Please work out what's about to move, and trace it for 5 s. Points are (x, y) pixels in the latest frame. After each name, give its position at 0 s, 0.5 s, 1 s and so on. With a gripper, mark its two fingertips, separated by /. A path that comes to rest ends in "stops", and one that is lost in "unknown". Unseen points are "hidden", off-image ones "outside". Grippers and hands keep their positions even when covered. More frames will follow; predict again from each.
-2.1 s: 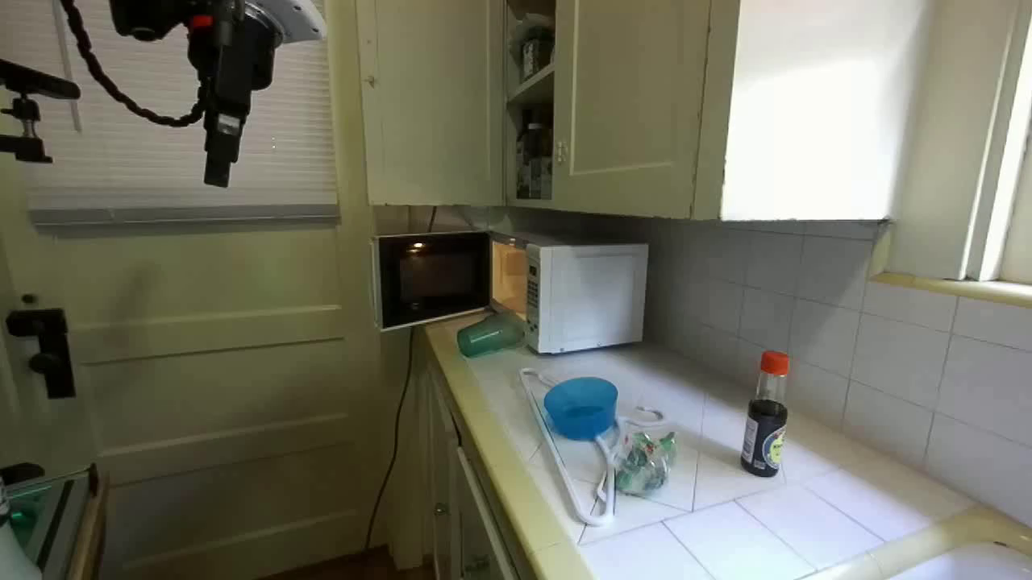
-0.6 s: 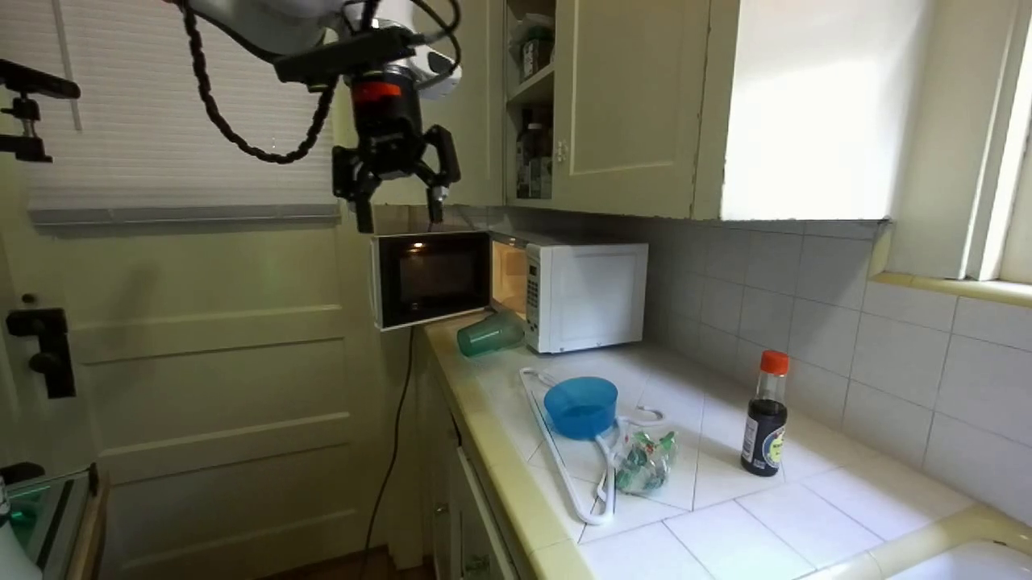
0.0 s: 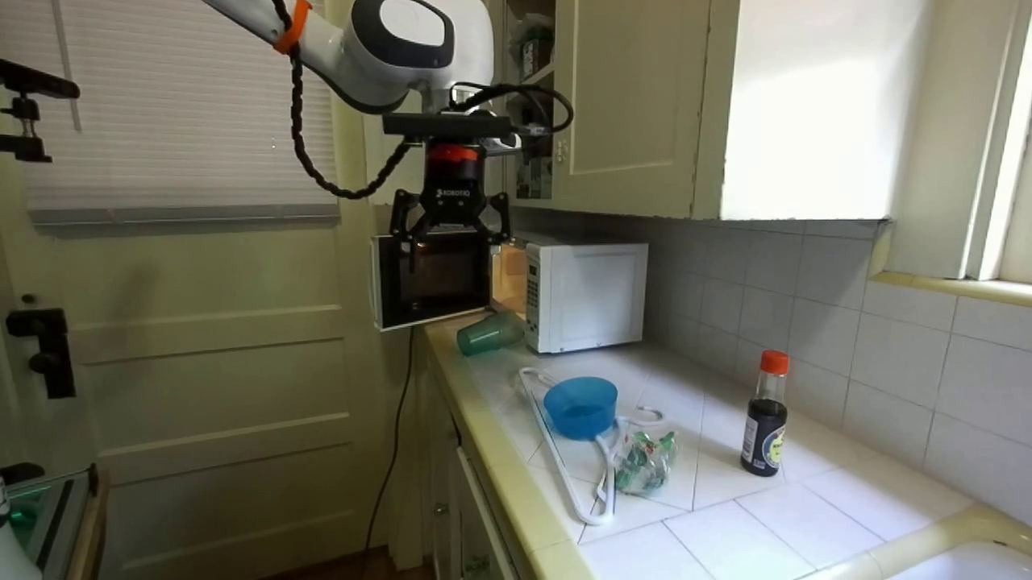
blue plastic bowl: (580, 408) (580, 408) (580, 408) (580, 408) (580, 408) (581, 407) (583, 406) (584, 405) (558, 383) (488, 328) (469, 310)
gripper: (484, 275)/(417, 273) (489, 259)/(426, 269) (504, 287)/(454, 308) (543, 346)/(495, 362) (568, 371)/(518, 385) (567, 388)/(529, 398) (578, 404)/(551, 411) (567, 411)/(566, 412) (531, 399)/(529, 399) (460, 340)/(458, 341) (447, 315)/(445, 315)

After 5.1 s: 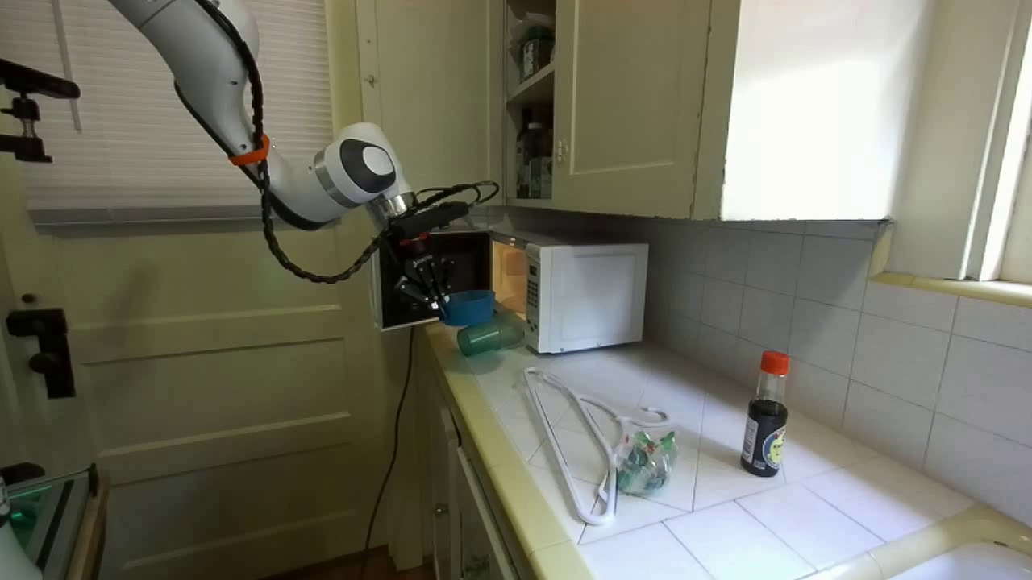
blue plastic bowl: (468, 308) (470, 298) (471, 285) (477, 287) (484, 292) (487, 296) (487, 300) (489, 303) stops
gripper: (448, 318)/(447, 319) (459, 308)/(458, 309) (464, 291)/(464, 292) (474, 306)/(473, 306) (478, 303)/(477, 304) (475, 307)/(474, 308) (472, 308)/(472, 308) (478, 313)/(477, 313) (479, 311)/(478, 311) (476, 313)/(475, 314) (484, 308)/(483, 309)

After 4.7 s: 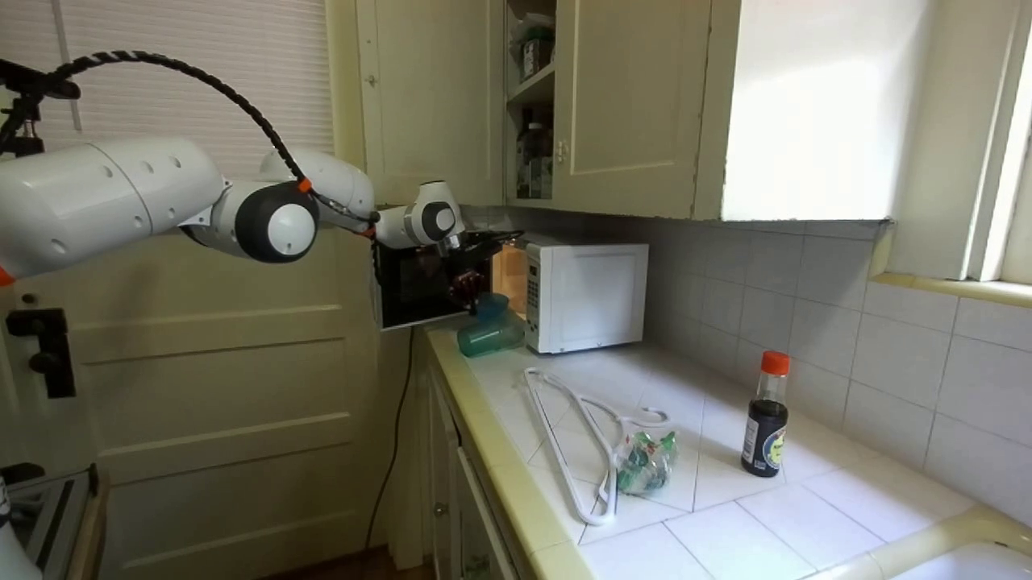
blue plastic bowl: (490, 306) (496, 302) (493, 308) (492, 305) (490, 303) (490, 296) (490, 289) (491, 281) (501, 275) (518, 271) (520, 280)
gripper: (477, 315)/(476, 315) (483, 310)/(483, 310) (480, 314)/(479, 315) (479, 308)/(479, 309) (478, 311)/(477, 312) (482, 311)/(481, 311) (483, 311)/(482, 311) (480, 291)/(480, 291) (490, 284)/(489, 285) (512, 281)/(511, 282) (514, 292)/(513, 292)

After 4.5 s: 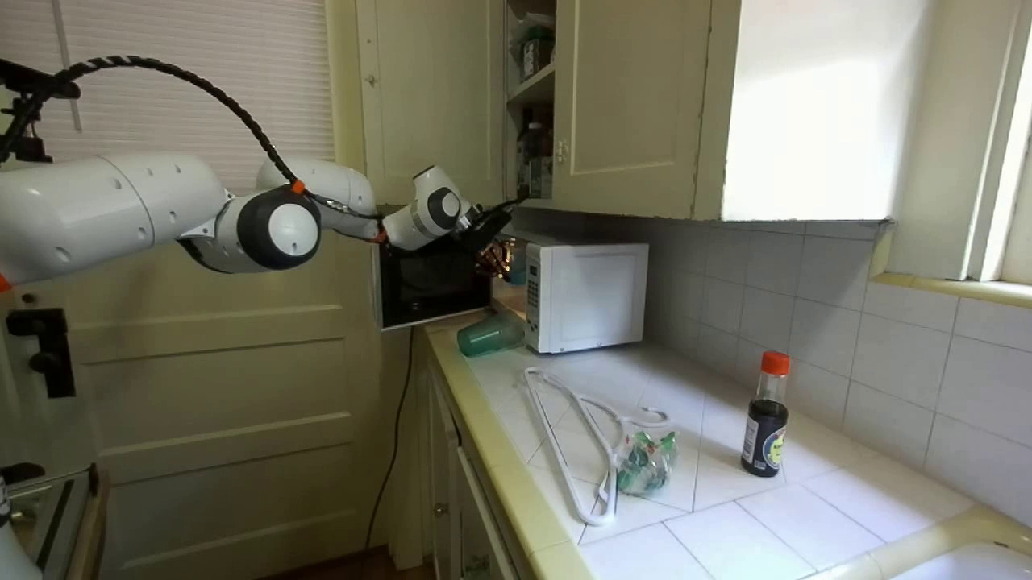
blue plastic bowl: (518, 271) (520, 279) (522, 288) (524, 295) stops
gripper: (512, 280)/(511, 281) (514, 291)/(513, 292) (514, 296)/(513, 297) (514, 296)/(511, 299) (520, 288)/(504, 303) (520, 275)/(498, 297) (509, 266)/(486, 286) (512, 262)/(484, 280) (498, 274)/(467, 287) (493, 278)/(464, 289) (496, 279)/(471, 286)

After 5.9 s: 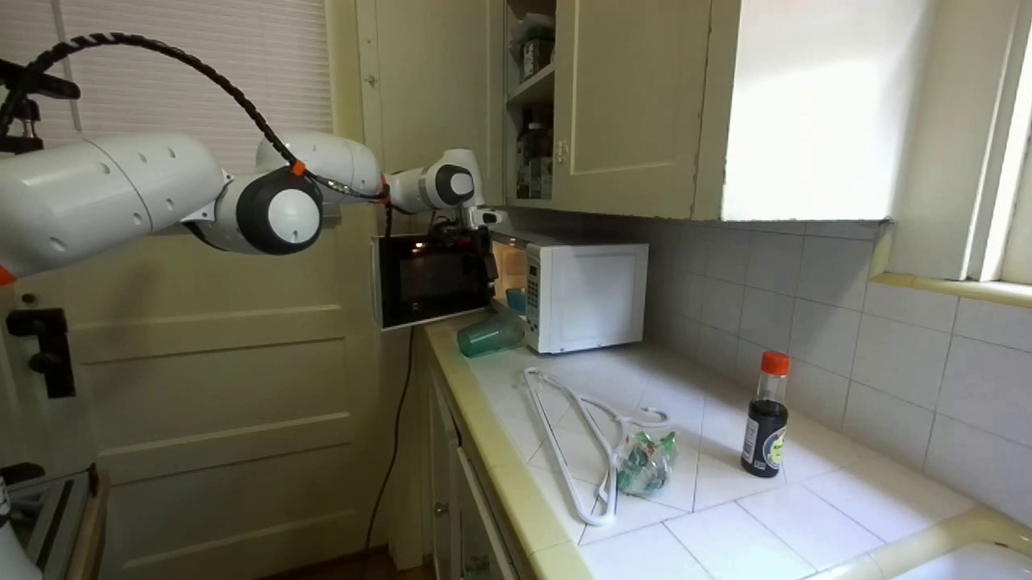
green plastic cup: (490, 333) (490, 334) (487, 335) (484, 333) (492, 321) (496, 313) (497, 314) (496, 317) (496, 317) (489, 323) (491, 326)
gripper: (493, 297)/(479, 293) (500, 300)/(483, 299) (502, 336)/(483, 334) (499, 340)/(482, 338) (504, 325)/(492, 319) (500, 322)/(493, 316) (506, 320)/(504, 315) (499, 324)/(508, 315) (493, 328)/(511, 316) (488, 332)/(499, 325) (495, 331)/(497, 333)

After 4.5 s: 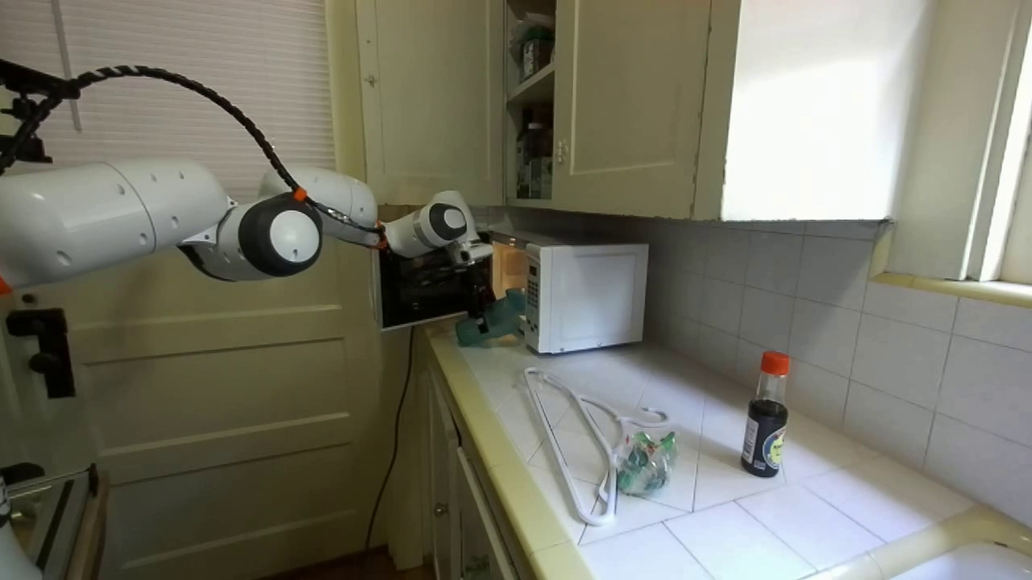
green plastic cup: (489, 324) (491, 326) (493, 327) (493, 323) (493, 317) (496, 299) (500, 280) (504, 284) (495, 301) (489, 309) (491, 300)
gripper: (488, 332)/(498, 326) (496, 330)/(497, 333) (499, 329)/(499, 333) (500, 326)/(497, 328) (501, 325)/(498, 322) (513, 301)/(505, 296) (510, 288)/(500, 282) (517, 286)/(505, 288) (505, 306)/(499, 302) (493, 317)/(498, 306) (490, 313)/(503, 296)

